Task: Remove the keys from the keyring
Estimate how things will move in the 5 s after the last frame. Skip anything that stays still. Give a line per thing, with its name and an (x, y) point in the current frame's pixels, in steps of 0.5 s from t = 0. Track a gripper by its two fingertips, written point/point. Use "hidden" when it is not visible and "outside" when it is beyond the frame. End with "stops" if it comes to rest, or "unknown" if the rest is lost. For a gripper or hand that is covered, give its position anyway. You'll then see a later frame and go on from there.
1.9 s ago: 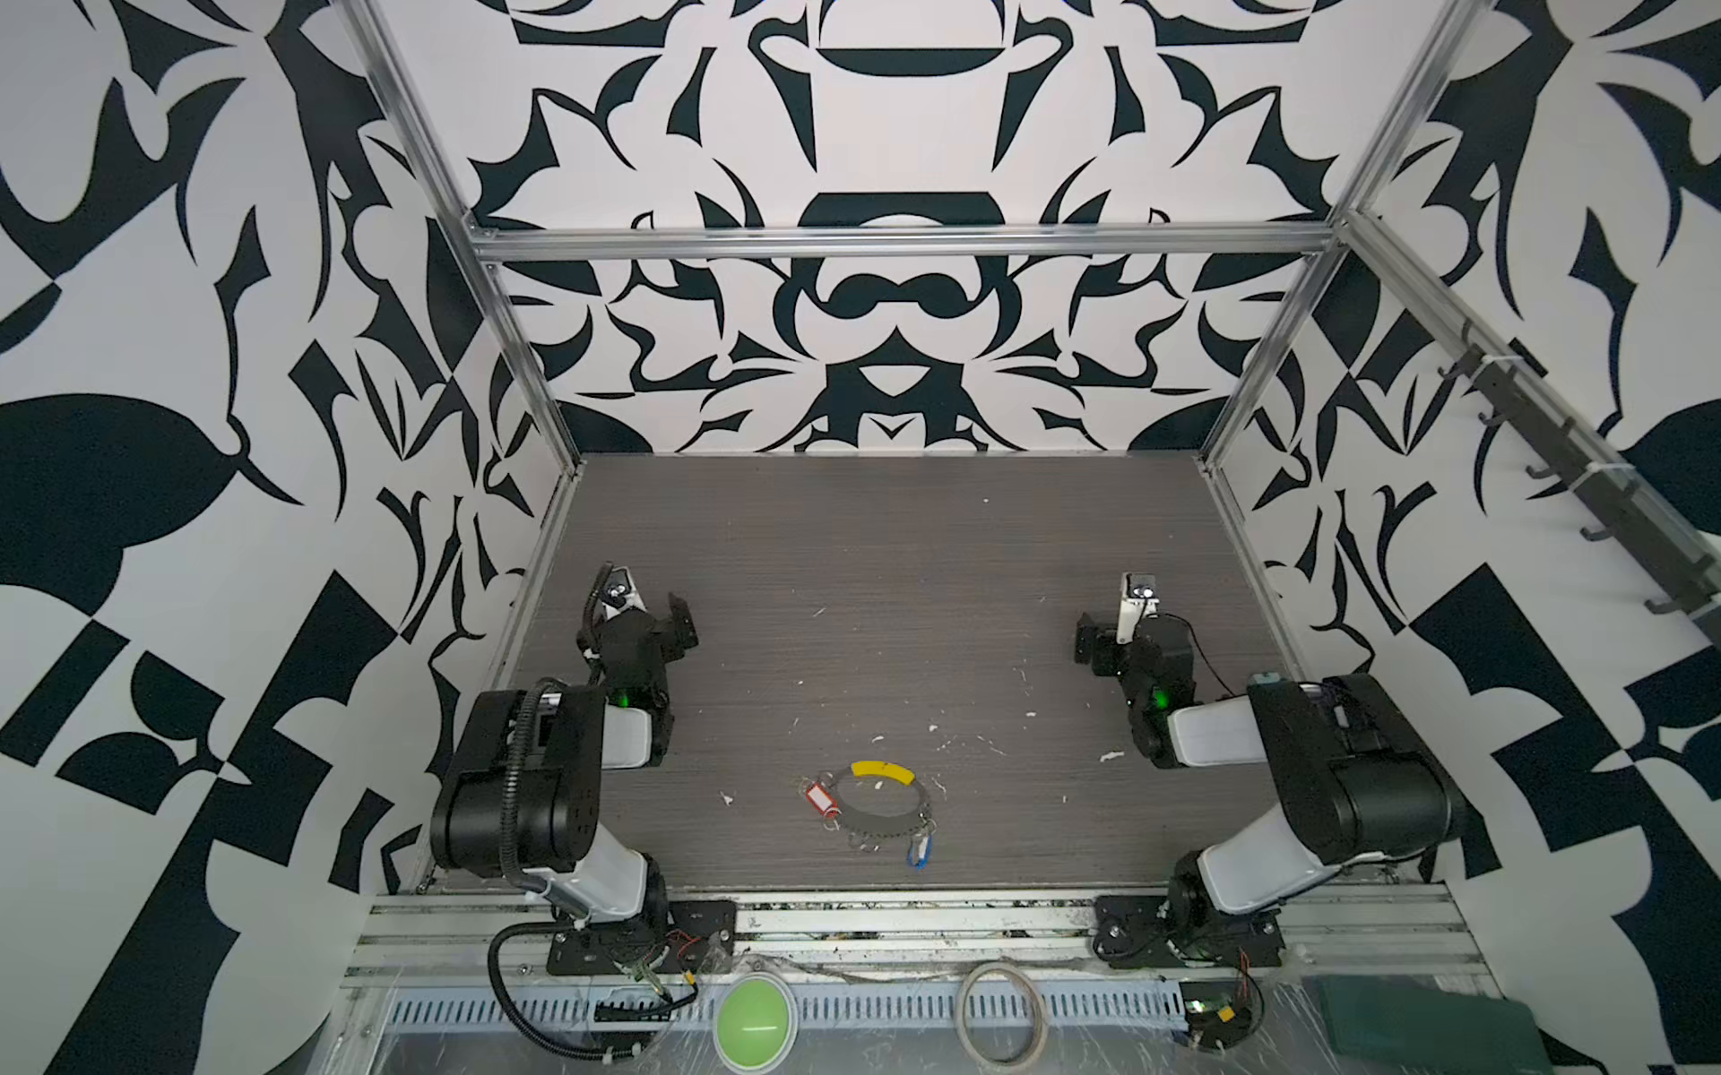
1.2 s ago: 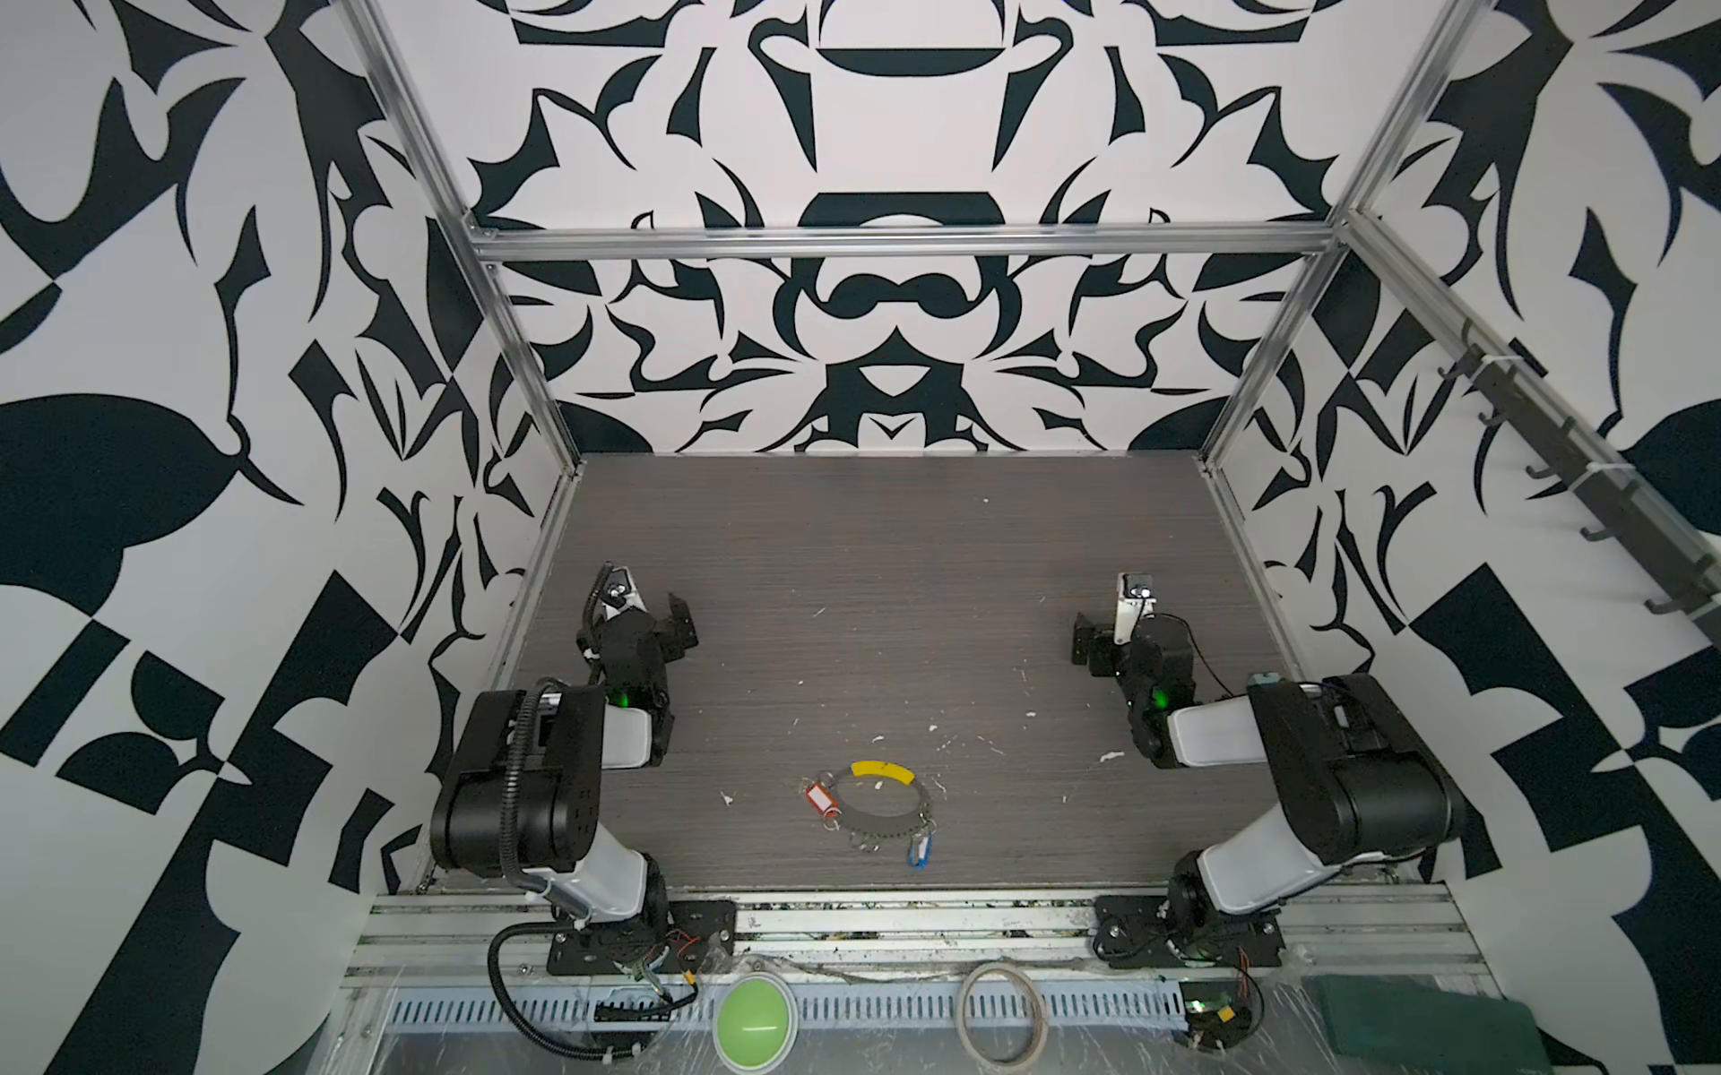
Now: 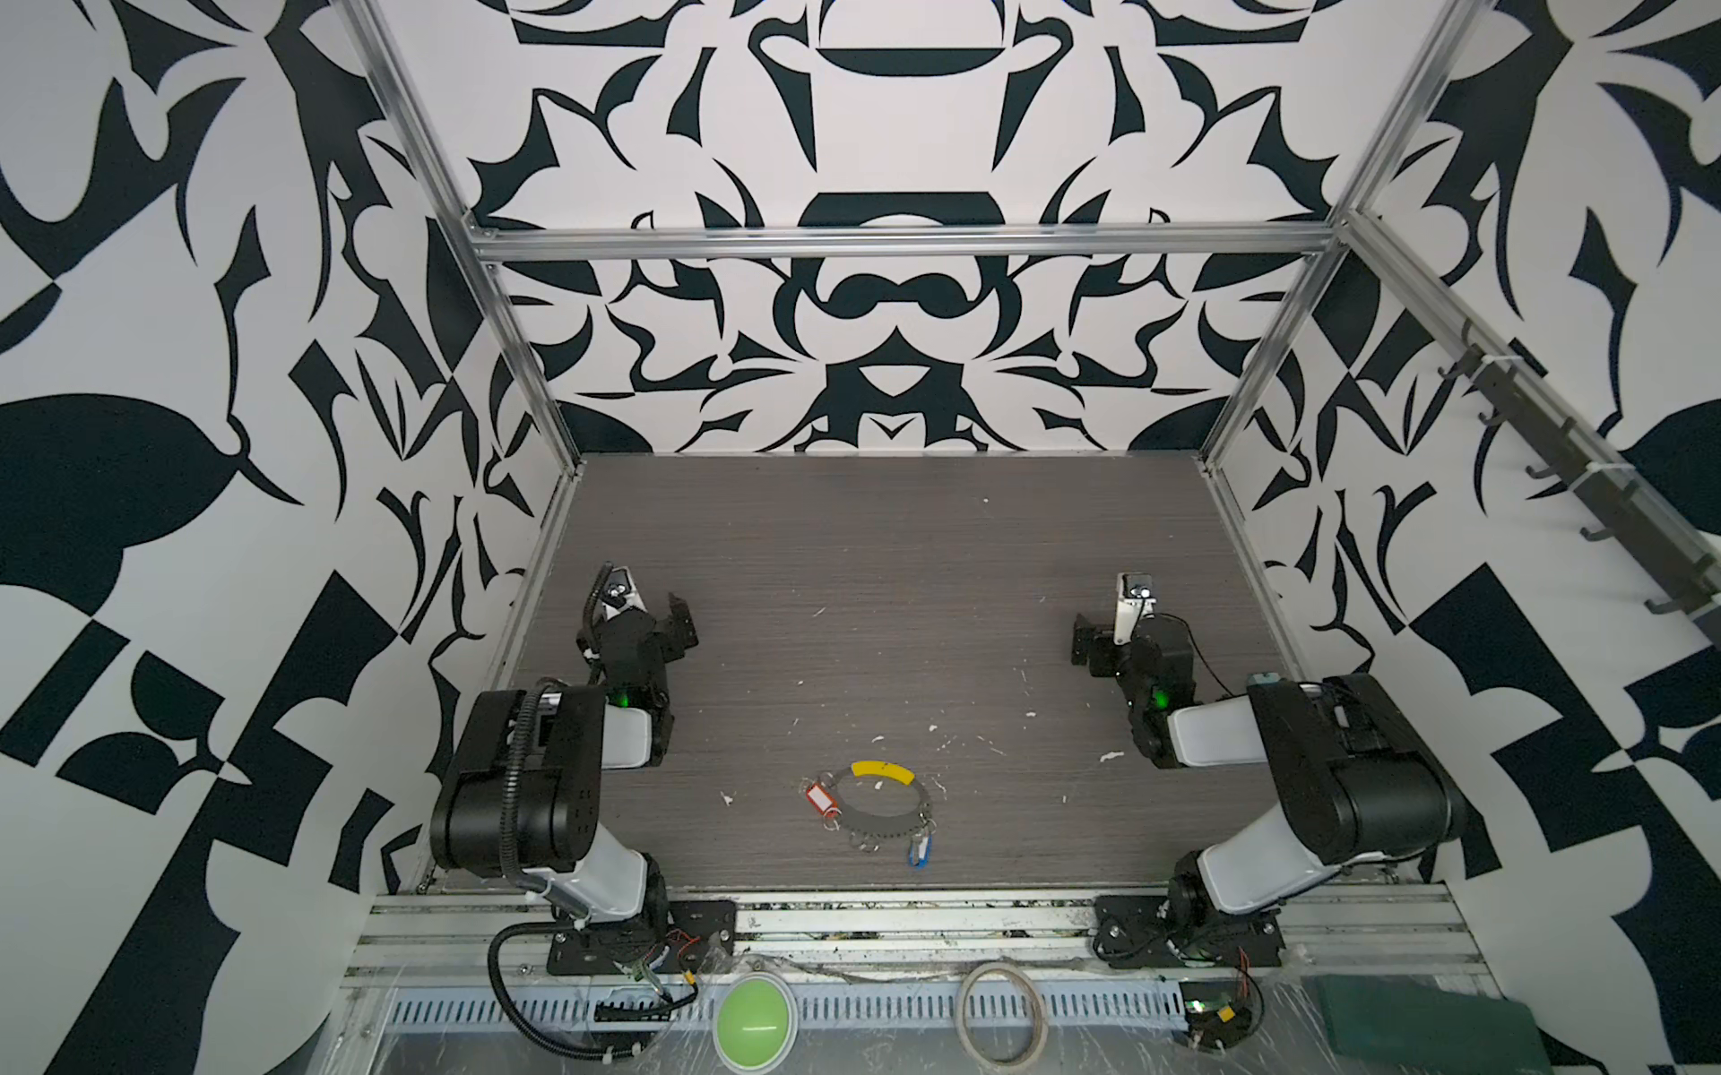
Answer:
robot's left gripper: (601, 617)/(667, 597) (586, 611)/(654, 587) (534, 641)/(558, 571) (611, 657)/(626, 597) (664, 699)/(690, 643) (660, 693)/(691, 643) (661, 698)/(694, 649) (662, 696)/(695, 647) (662, 695)/(695, 647) (663, 695)/(696, 647) (671, 677)/(700, 633)
robot's right gripper: (1080, 618)/(1146, 617) (1097, 594)/(1166, 599) (1129, 582)/(1184, 626) (1017, 646)/(1063, 658) (939, 786)/(977, 768) (906, 800)/(940, 776) (912, 811)/(936, 791) (915, 812)/(937, 794) (923, 812)/(939, 799) (925, 806)/(925, 805) (920, 774)/(921, 774)

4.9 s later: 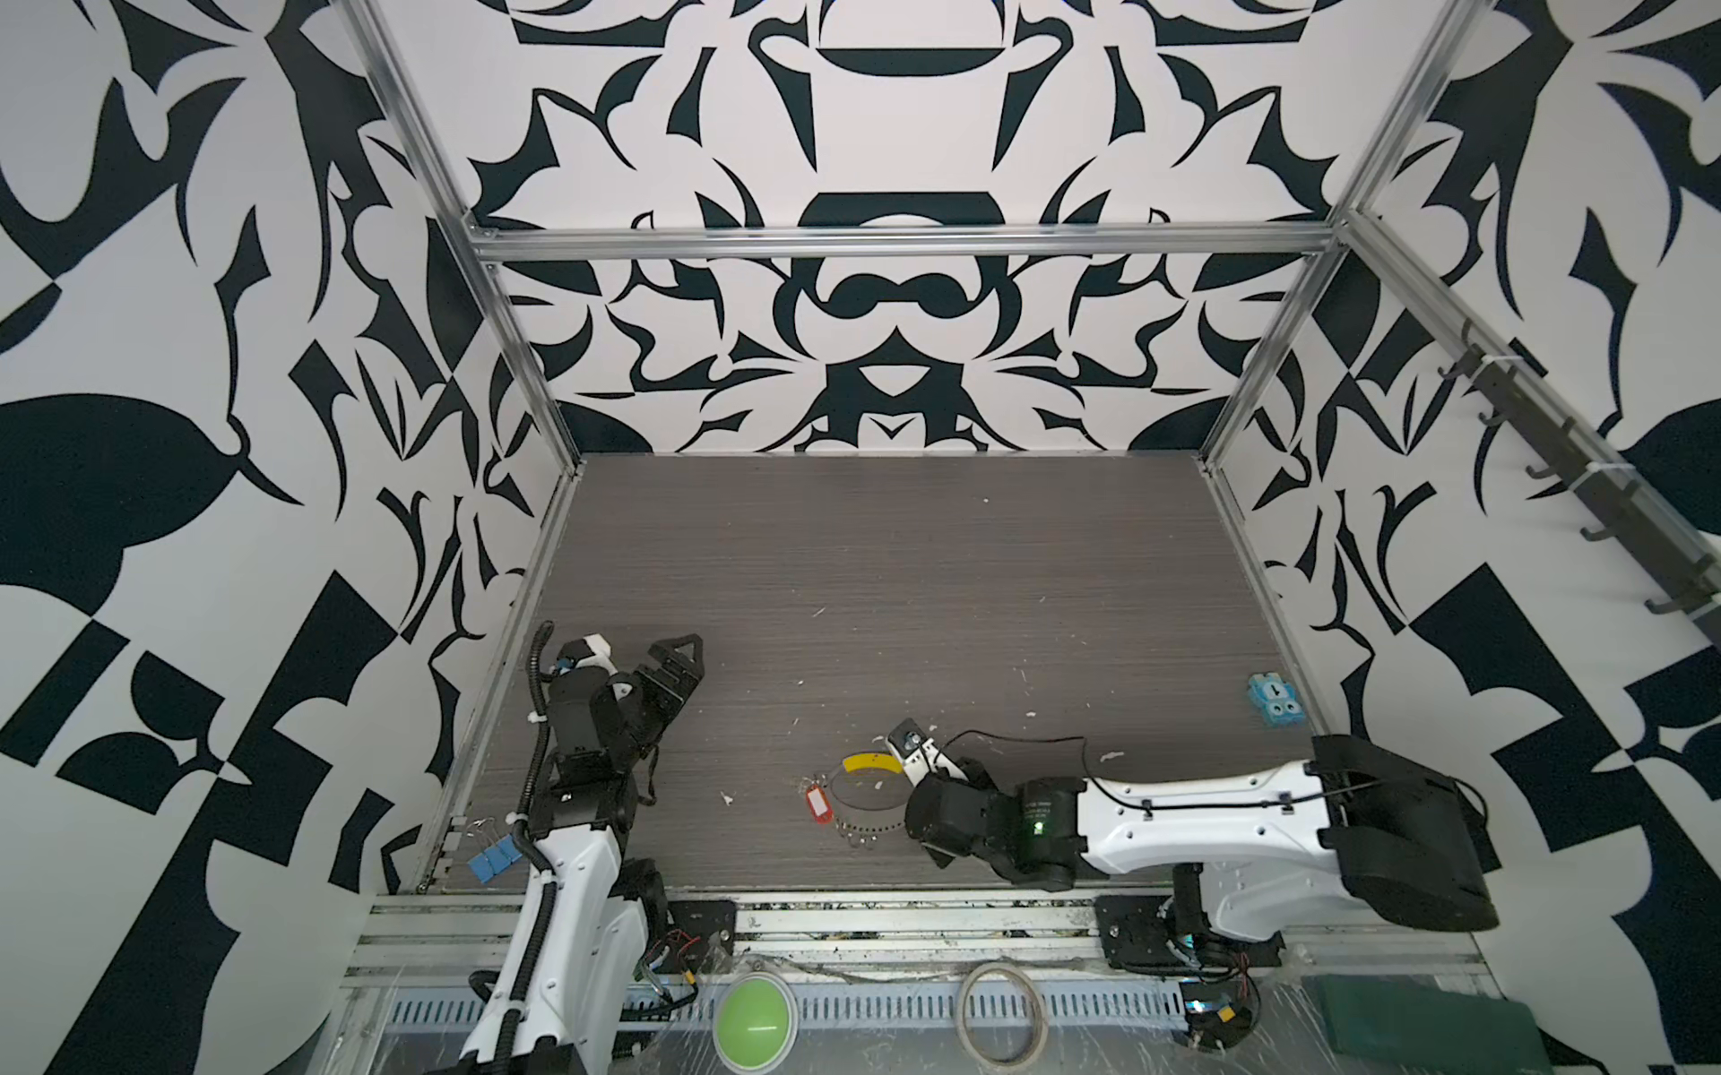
large metal keyring with yellow sleeve: (874, 793) (904, 752) (928, 736) (921, 738) (912, 736) (912, 731) (916, 730) (921, 729) (916, 726) stops
key with red tag: (817, 801) (831, 777) (925, 736) (910, 748) (898, 766) (885, 769) (901, 767) (917, 766) (896, 755) stops
key with blue tag: hidden (936, 774) (936, 750) (924, 755) (909, 752) (909, 750) (922, 757) (936, 764) (932, 751) stops
robot's left gripper: (667, 686)/(698, 640) (724, 641)/(748, 614) (845, 652)/(856, 652) (897, 687)/(901, 693) (907, 700)/(909, 705) (910, 704)/(911, 706) (906, 695)/(906, 696) (916, 692)/(917, 693) (918, 702)/(919, 702) (915, 689)/(916, 690) (903, 684)/(904, 685)
robot's right gripper: (922, 788)/(923, 787) (922, 731)/(923, 731) (931, 702)/(931, 701) (920, 709)/(921, 708) (919, 698)/(919, 698) (915, 693)/(915, 692) (934, 673)/(940, 658) (968, 661)/(988, 643) (961, 675)/(980, 658) (964, 671)/(987, 655) (955, 682)/(977, 662)

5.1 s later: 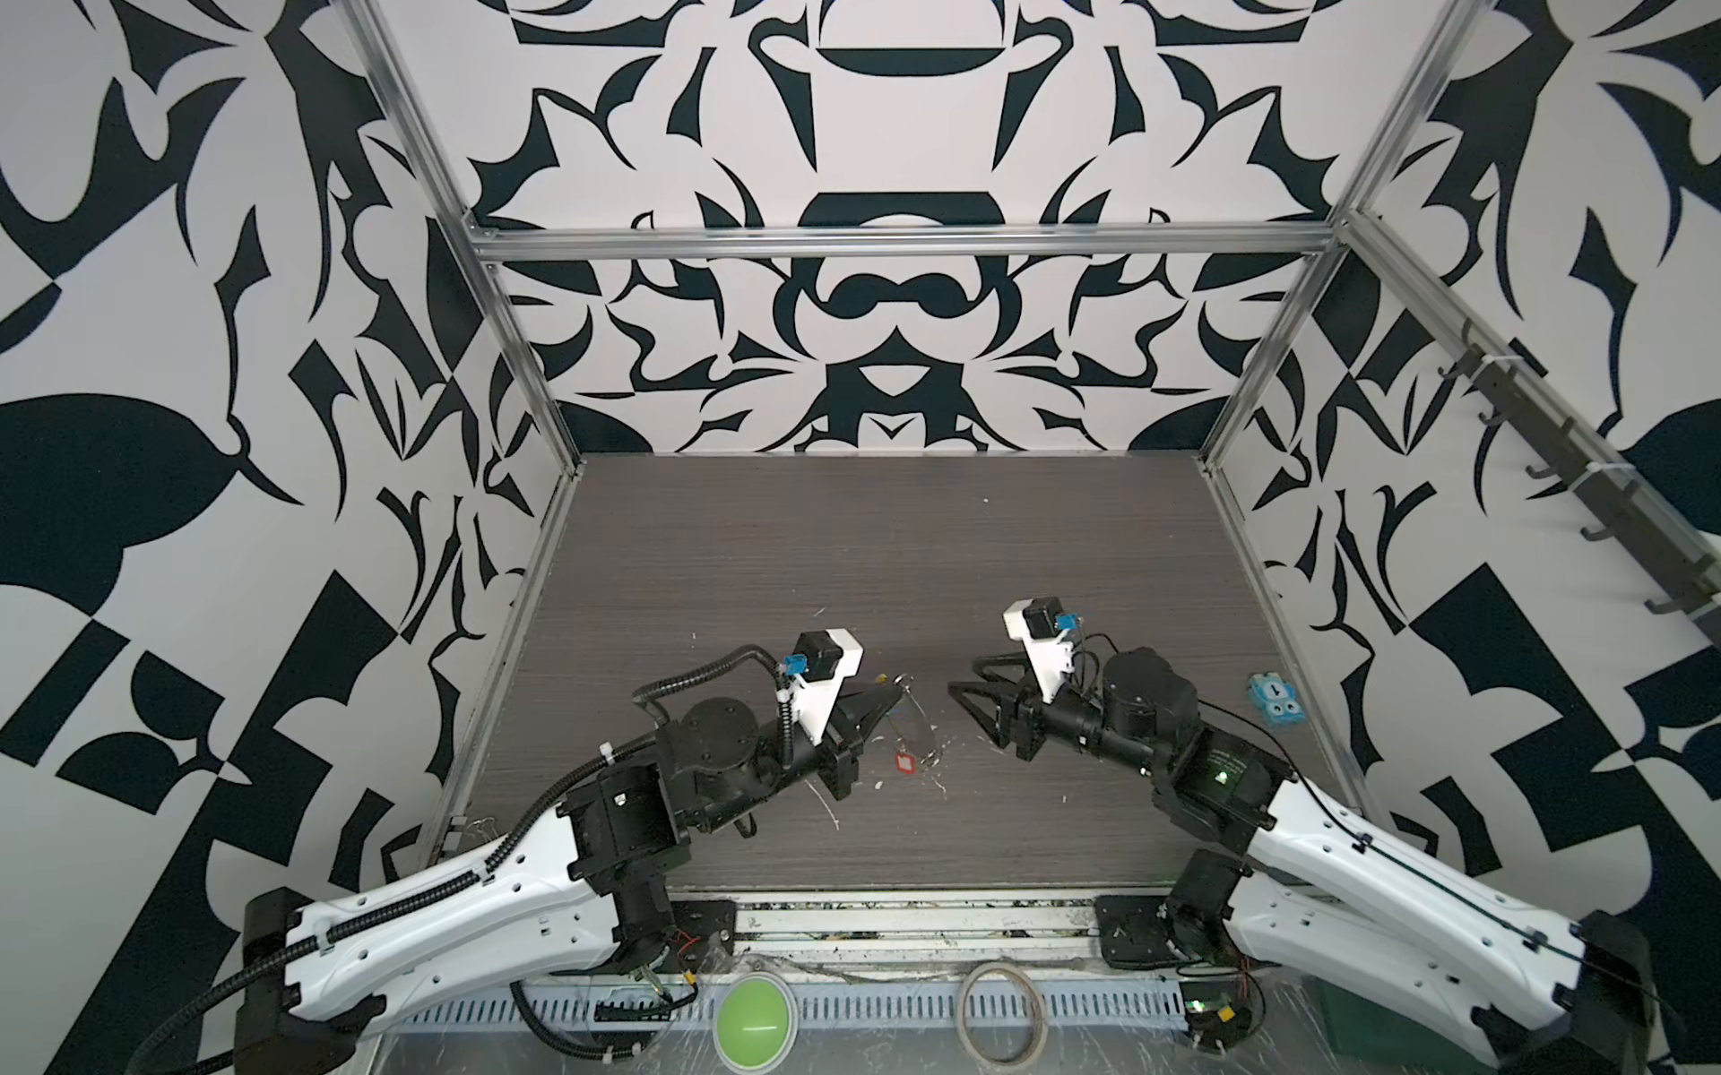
large metal keyring with yellow sleeve: (906, 720) (877, 696) (910, 722) (904, 728) (898, 734) (901, 745) (903, 756) (910, 770) (912, 774) (908, 766) (904, 751)
key with red tag: (904, 763) (879, 731) (914, 782) (903, 776) (893, 769) (899, 781) (905, 793) (908, 806) (899, 799) (889, 799) (889, 787)
key with blue tag: (925, 750) (890, 726) (912, 730) (912, 728) (912, 726) (918, 726) (924, 726) (925, 726) (921, 732) stops
robot's left gripper: (899, 688)/(900, 689) (885, 680)/(885, 681) (902, 699)/(903, 699) (904, 709)/(904, 709) (904, 710)/(904, 711) (899, 711)/(899, 712) (898, 731)/(898, 732) (905, 747)/(906, 748) (911, 757)/(912, 757) (904, 745)/(904, 746) (894, 720)/(895, 721)
robot's right gripper: (950, 687)/(972, 666) (930, 699)/(946, 672) (896, 732)/(911, 698) (906, 721)/(918, 695) (894, 730)/(904, 706) (902, 726)/(903, 723) (921, 736)/(922, 733) (925, 728)/(926, 726) (920, 738)/(920, 736) (913, 737)/(913, 734) (905, 735)/(905, 733)

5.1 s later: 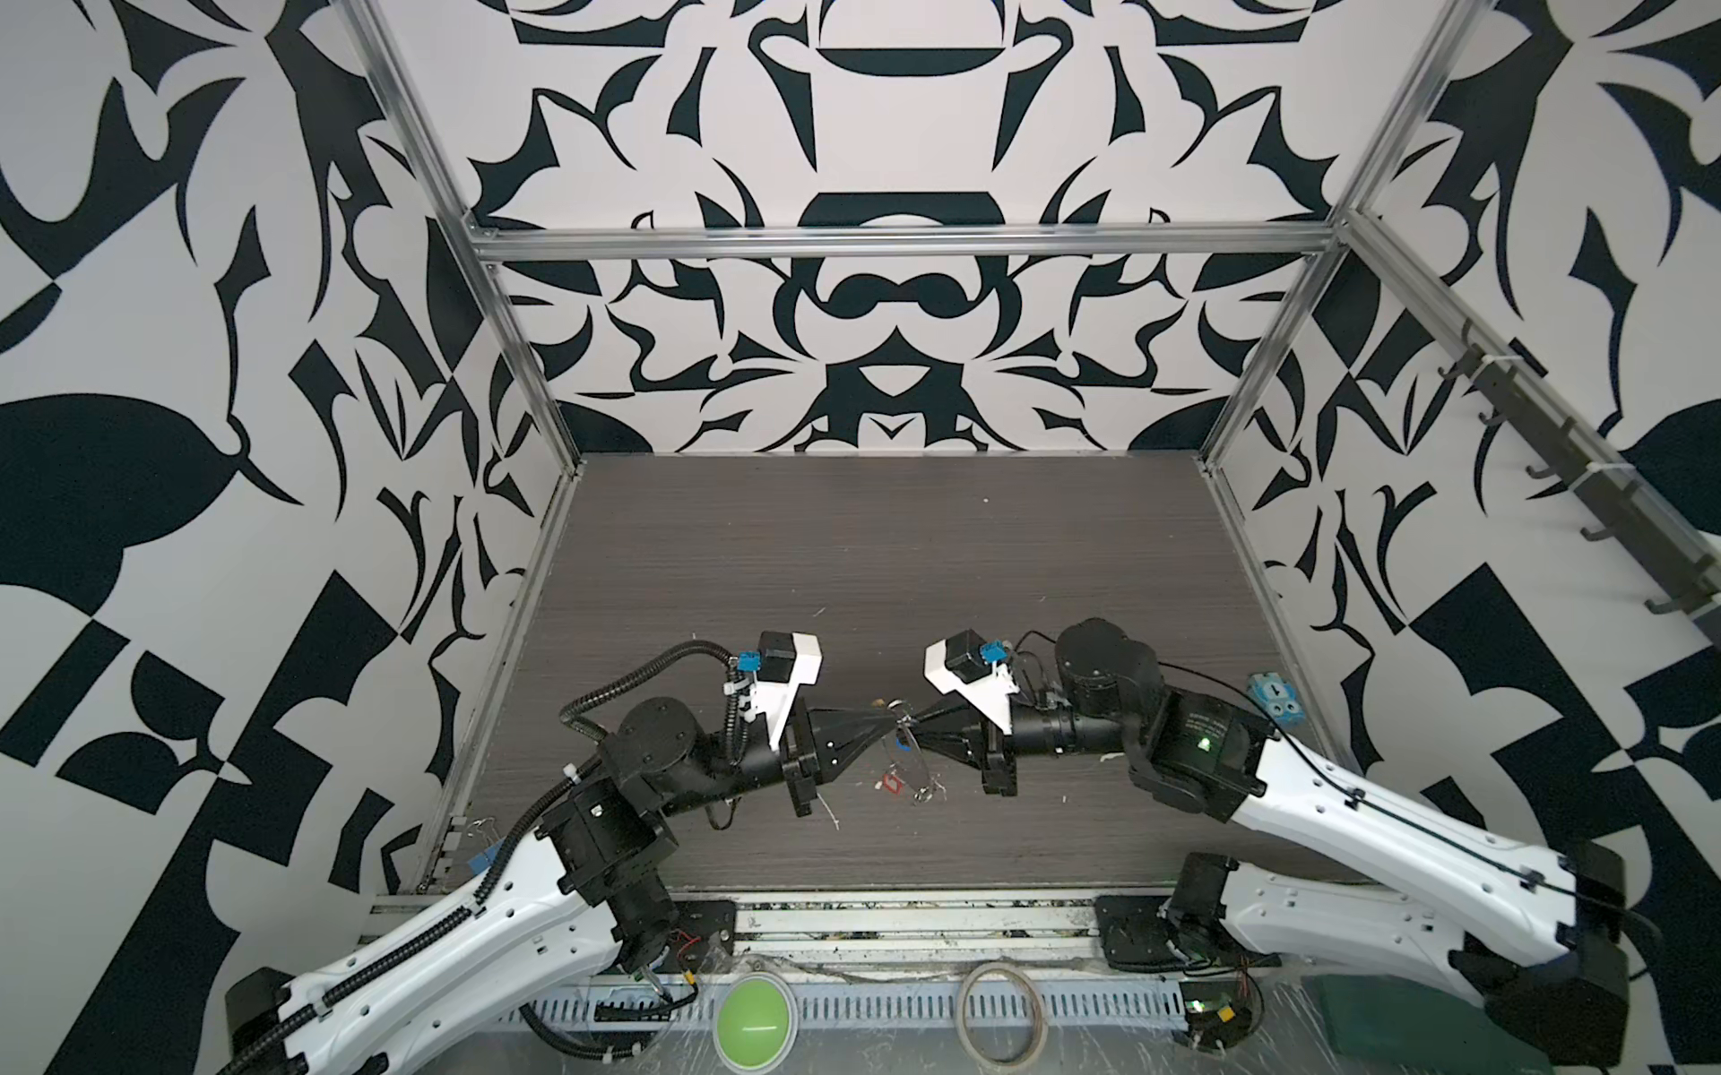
key with red tag: (890, 782) (879, 770) (880, 776) (889, 797) (877, 777) (883, 779) (896, 793) (915, 802) stops
key with blue tag: (906, 734) (912, 709) (906, 717) (909, 742) (907, 747) (918, 752) (927, 754) (946, 765) (963, 776) stops
robot's left gripper: (893, 714)/(893, 715) (888, 697)/(888, 698) (891, 708)/(891, 708) (902, 729)/(902, 730) (896, 731)/(896, 731) (893, 727)/(893, 728) (897, 726)/(897, 726) (884, 701)/(897, 741) (909, 700)/(919, 725) (924, 729)/(927, 742) (911, 720)/(915, 739)
robot's right gripper: (900, 734)/(901, 732) (928, 713)/(941, 682) (919, 733)/(925, 684) (914, 731)/(915, 684) (904, 731)/(902, 712) (904, 729)/(903, 717) (903, 727)/(902, 726) (911, 738)/(911, 736) (929, 749)/(929, 747) stops

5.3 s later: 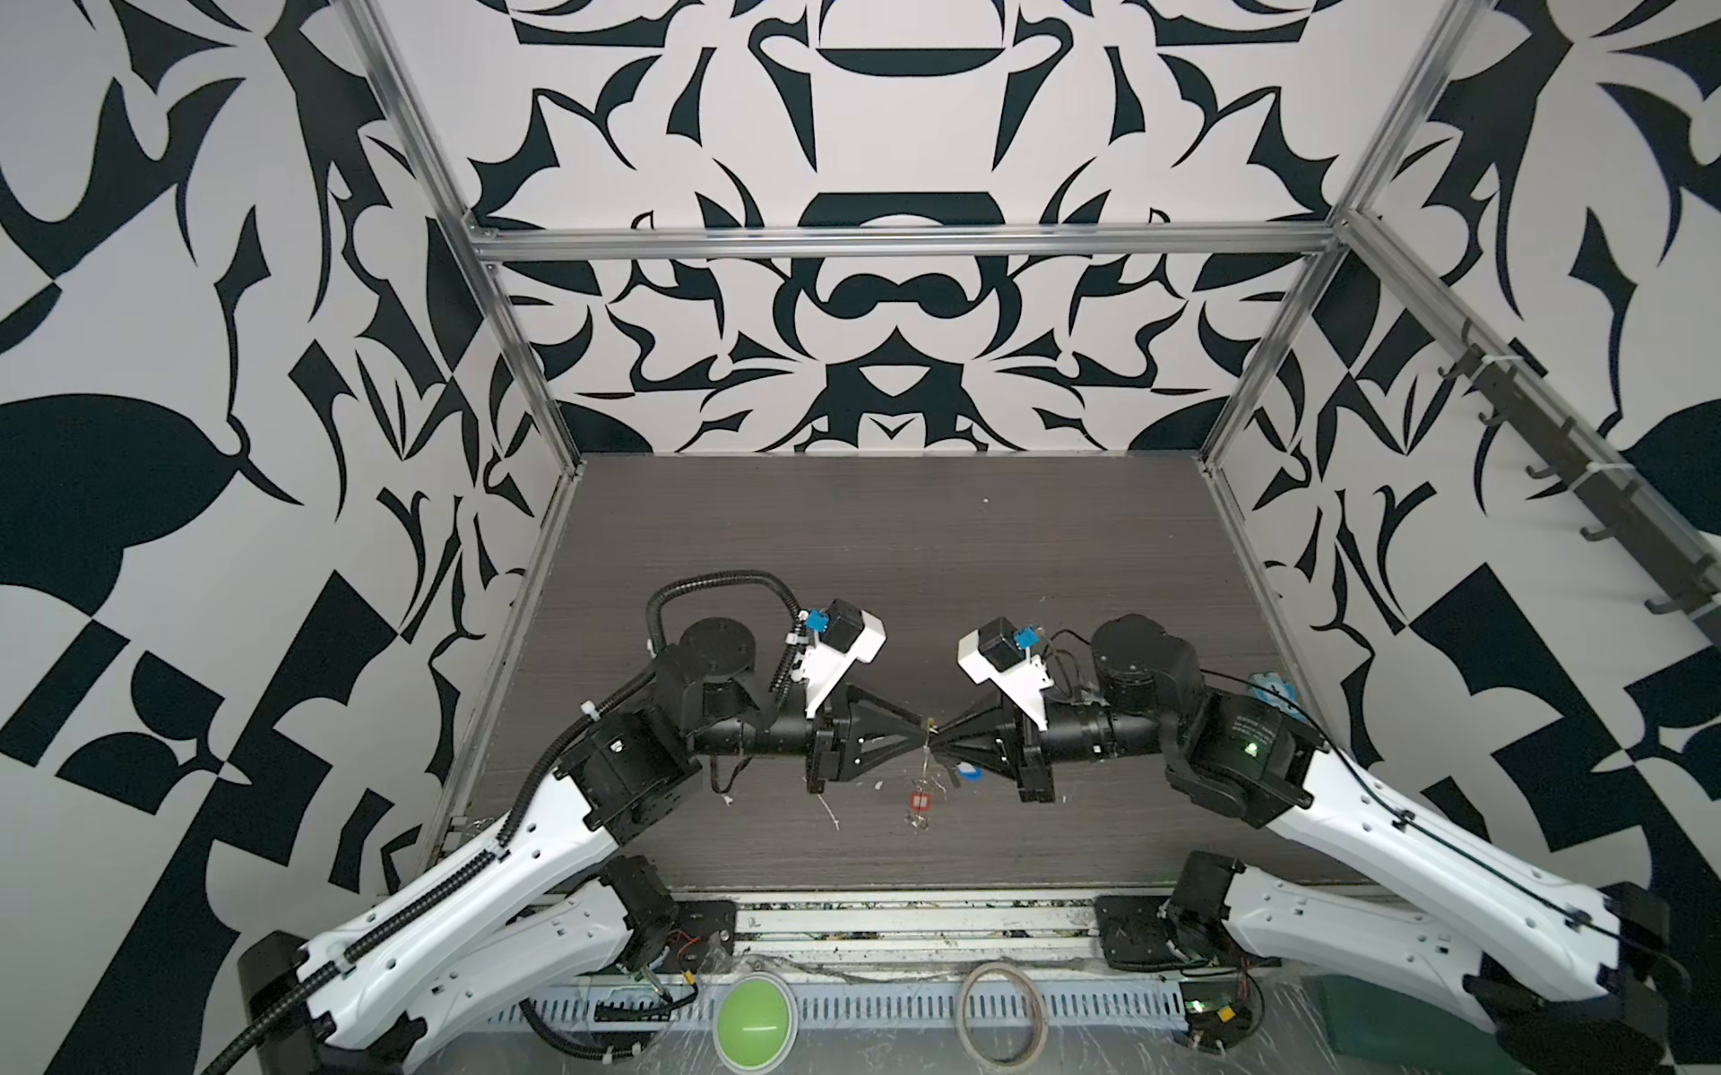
large metal keyring with yellow sleeve: (933, 763) (933, 762) (933, 761) (930, 752) (924, 748) (918, 744) (912, 739) (904, 742) stops
key with red tag: (920, 806) (912, 795) (917, 795) (912, 793) (912, 787) (912, 782) (912, 777) (893, 779) stops
key with blue tag: (968, 774) (964, 772) (963, 768) (947, 752) (934, 749) (921, 745) (909, 742) (912, 729) (912, 737) stops
robot's left gripper: (918, 719)/(923, 736) (920, 722)/(924, 735) (923, 726)/(925, 732) (925, 719)/(925, 720) (911, 710)/(912, 710) (910, 702)/(910, 702) (907, 699)/(907, 700) stops
robot's right gripper: (931, 744)/(931, 742) (929, 743)/(929, 741) (927, 741)/(927, 739) (924, 739)/(926, 714) (928, 740)/(933, 701) (919, 725)/(920, 714) (912, 729)/(912, 727) (916, 745)/(919, 721) (926, 713)/(930, 672) (907, 723)/(907, 697) (901, 721)/(901, 716)

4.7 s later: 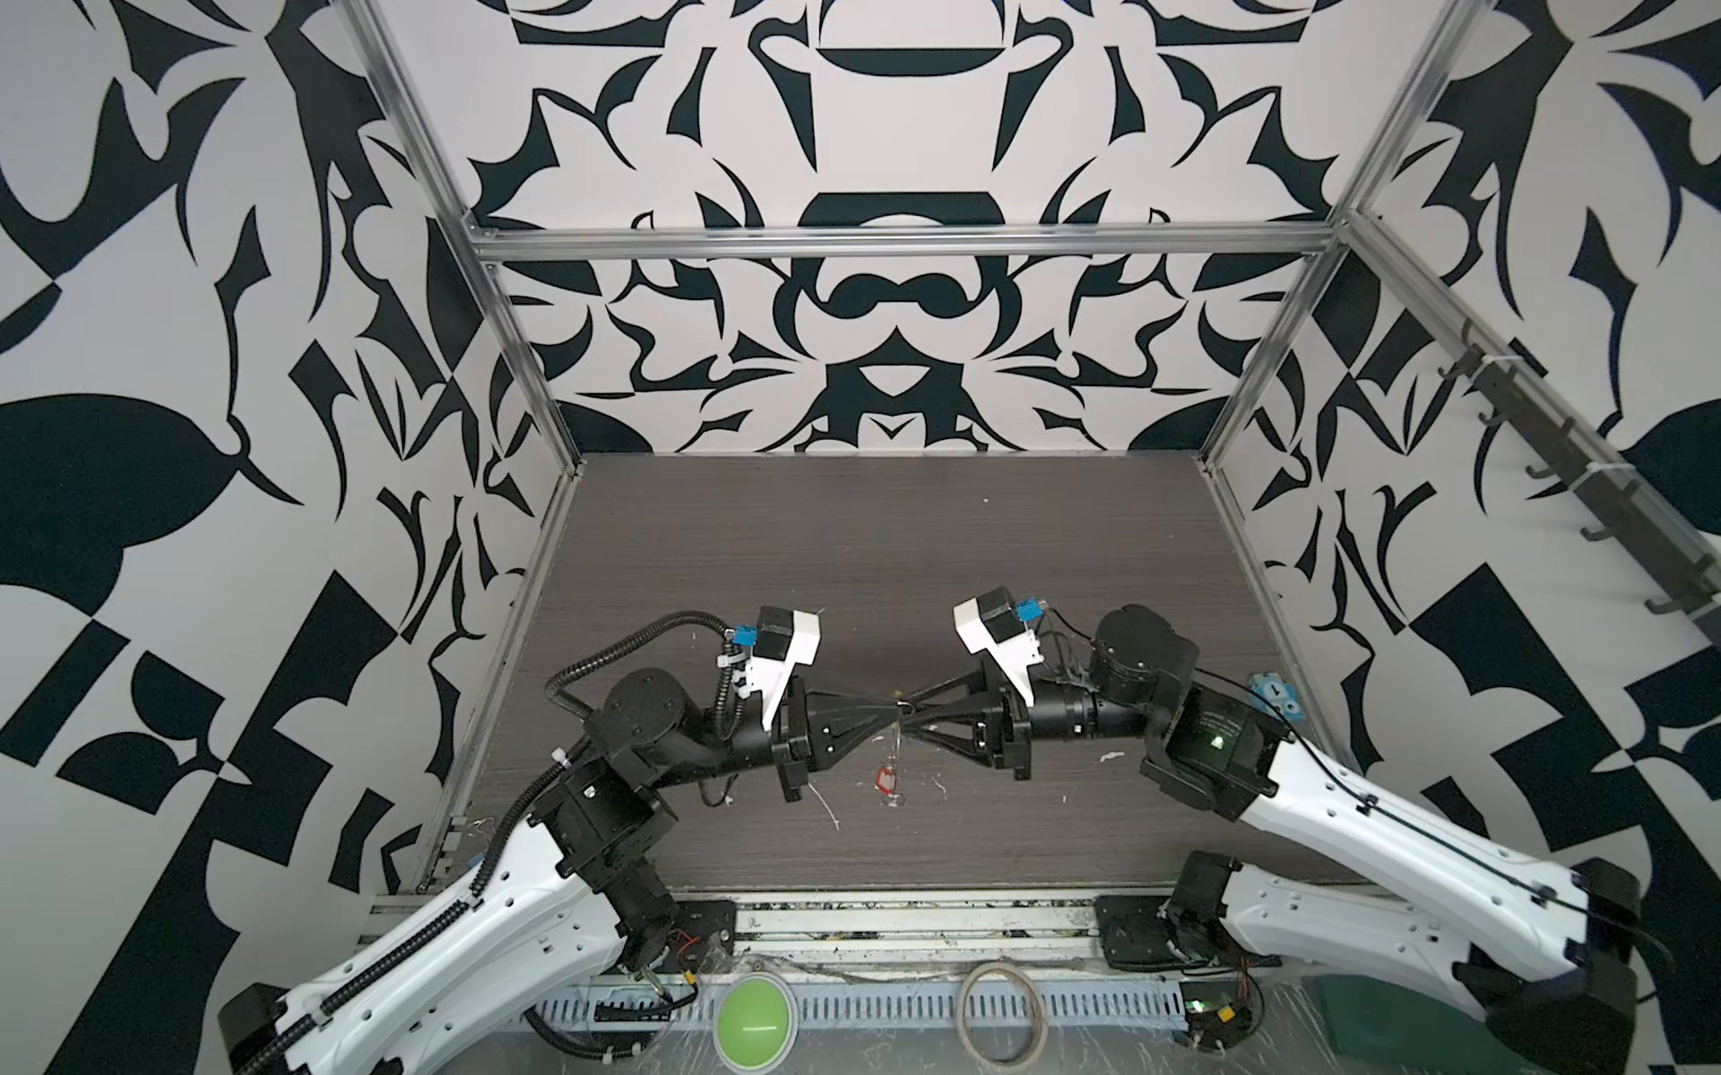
key with blue tag: (909, 736) (930, 758) (955, 763) (956, 772) (956, 777) (936, 765) (909, 745) (905, 739) (901, 742) (889, 743) (877, 744)
robot's left gripper: (896, 708)/(897, 709) (894, 701)/(898, 718) (902, 703)/(909, 724) (911, 734)/(915, 745) (916, 741)/(917, 745) (912, 733)/(912, 733) (898, 713)/(898, 714) (895, 704)/(895, 704) stops
robot's right gripper: (902, 725)/(902, 706) (903, 724)/(903, 722) (918, 740)/(918, 738) (921, 755)/(921, 752) (920, 755)/(920, 752) (912, 754)/(913, 722) (915, 742)/(919, 702) (898, 727)/(900, 701) (896, 719)/(896, 717) (882, 732)/(882, 729) (896, 750)/(899, 724)

